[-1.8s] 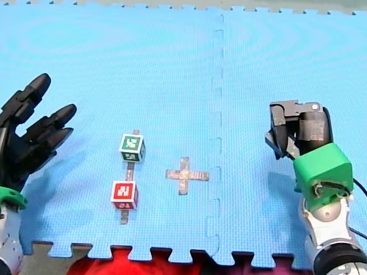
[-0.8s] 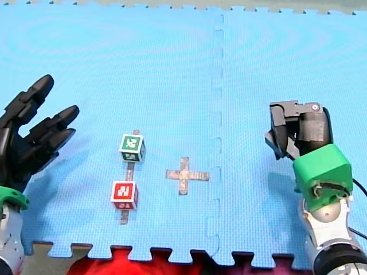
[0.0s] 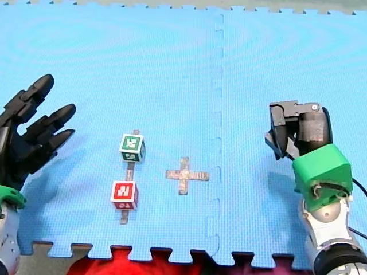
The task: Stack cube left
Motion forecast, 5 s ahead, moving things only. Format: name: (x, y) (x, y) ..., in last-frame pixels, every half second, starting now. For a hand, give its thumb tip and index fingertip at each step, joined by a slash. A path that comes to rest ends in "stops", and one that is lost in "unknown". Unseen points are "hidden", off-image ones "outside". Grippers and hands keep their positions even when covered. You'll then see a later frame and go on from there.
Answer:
left robot hand: (73, 131)/(51, 76) (74, 131)/(50, 74) (73, 131)/(47, 73) (72, 131)/(45, 72) (76, 134)/(53, 77) (78, 157)/(77, 107) (77, 187)/(99, 141) (83, 200)/(102, 149) (102, 202)/(115, 159) (114, 198)/(123, 164) (112, 204)/(127, 170)

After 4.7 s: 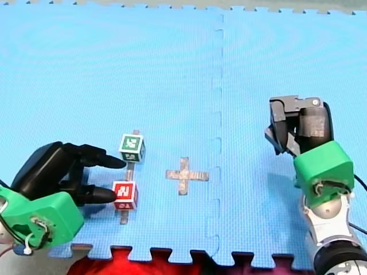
red cube: (124, 195) (124, 195) (124, 195) (126, 194) (130, 192) (131, 189) (131, 186) (135, 183) (142, 178) (148, 170) (152, 169)
left robot hand: (115, 197)/(125, 164) (110, 209)/(128, 174) (108, 217)/(128, 171) (117, 216)/(129, 173) (126, 210)/(131, 174) (129, 209)/(138, 172) (131, 202)/(140, 171) (134, 198)/(145, 167) (139, 192)/(154, 160) (144, 184)/(162, 152) (147, 184)/(163, 153)
right robot hand: (267, 132)/(283, 150) (266, 131)/(282, 148) (265, 129)/(281, 147) (267, 127)/(283, 145) (268, 126)/(283, 144) (268, 125)/(284, 143) (269, 122)/(285, 140) (268, 123)/(283, 142) (265, 124)/(280, 143) (264, 125)/(279, 144) (261, 125)/(276, 144)

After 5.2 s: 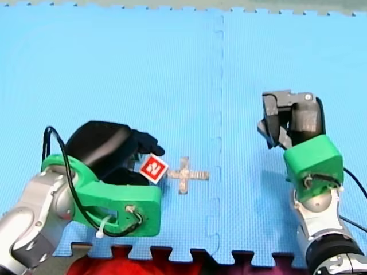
red cube: (154, 169) (161, 170) (166, 159) (172, 155) (174, 158) (177, 165) (177, 177) (181, 168) (181, 161) (177, 164) (171, 166)
green cube: (132, 148) hidden (141, 144) (148, 142) (151, 141) (162, 141) (174, 141) (174, 141) (171, 140) (166, 138) (165, 137)
left robot hand: (149, 183)/(164, 153) (159, 184)/(171, 154) (166, 172)/(176, 141) (173, 169)/(182, 138) (175, 172)/(184, 142) (171, 177)/(190, 153) (170, 190)/(192, 169) (177, 181)/(195, 156) (179, 175)/(192, 146) (173, 180)/(188, 145) (163, 187)/(188, 140)
right robot hand: (260, 125)/(275, 144) (258, 126)/(273, 144) (258, 123)/(273, 142) (256, 122)/(271, 141) (252, 121)/(267, 140) (250, 122)/(264, 140) (250, 121)/(264, 140) (248, 119)/(263, 137) (247, 119)/(262, 138) (249, 119)/(264, 138) (251, 118)/(265, 137)

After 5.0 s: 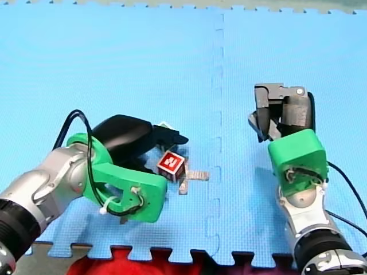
green cube: (165, 137) (165, 137) (162, 137) (145, 135) stops
left robot hand: (163, 187)/(188, 140) (167, 192)/(191, 135) (165, 192)/(187, 131) (140, 184)/(161, 126) (115, 170)/(133, 110) (112, 162)/(127, 107) (118, 148)/(128, 101) (126, 132)/(134, 92) (133, 125)/(144, 85) (143, 134)/(156, 92) (145, 143)/(159, 101)
right robot hand: (251, 118)/(265, 137) (250, 119)/(264, 138) (250, 120)/(264, 139) (254, 121)/(269, 140) (257, 123)/(271, 142) (259, 125)/(273, 144) (258, 125)/(272, 144) (258, 126)/(273, 145) (261, 126)/(275, 145) (264, 125)/(277, 145) (267, 125)/(280, 144)

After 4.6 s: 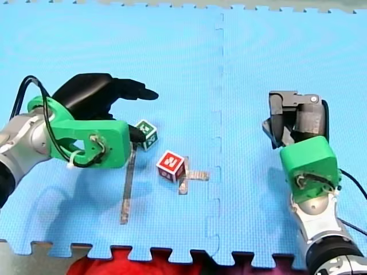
left robot hand: (144, 139)/(158, 96) (146, 144)/(160, 102) (145, 149)/(160, 105) (137, 148)/(148, 104) (131, 148)/(139, 103) (132, 149)/(140, 105) (137, 150)/(145, 111) (141, 152)/(149, 115) (141, 152)/(151, 116) (141, 150)/(151, 117) (136, 142)/(150, 119)
right robot hand: (265, 125)/(278, 144) (267, 125)/(280, 144) (269, 126)/(282, 145) (269, 127)/(283, 146) stops

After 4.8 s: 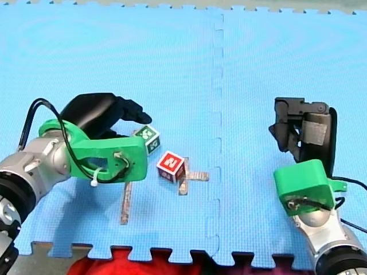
green cube: (147, 140) (145, 135) (143, 130) (139, 116) (138, 105) (152, 123) (160, 134) (165, 141) (166, 149) stops
left robot hand: (137, 143)/(151, 121) (136, 139)/(150, 116) (134, 135)/(149, 111) (129, 121)/(146, 97) (129, 111)/(145, 85) (142, 127)/(160, 104) (151, 138)/(168, 114) (155, 146)/(173, 122) (157, 152)/(174, 129) (156, 153)/(174, 131) (155, 155)/(174, 132)

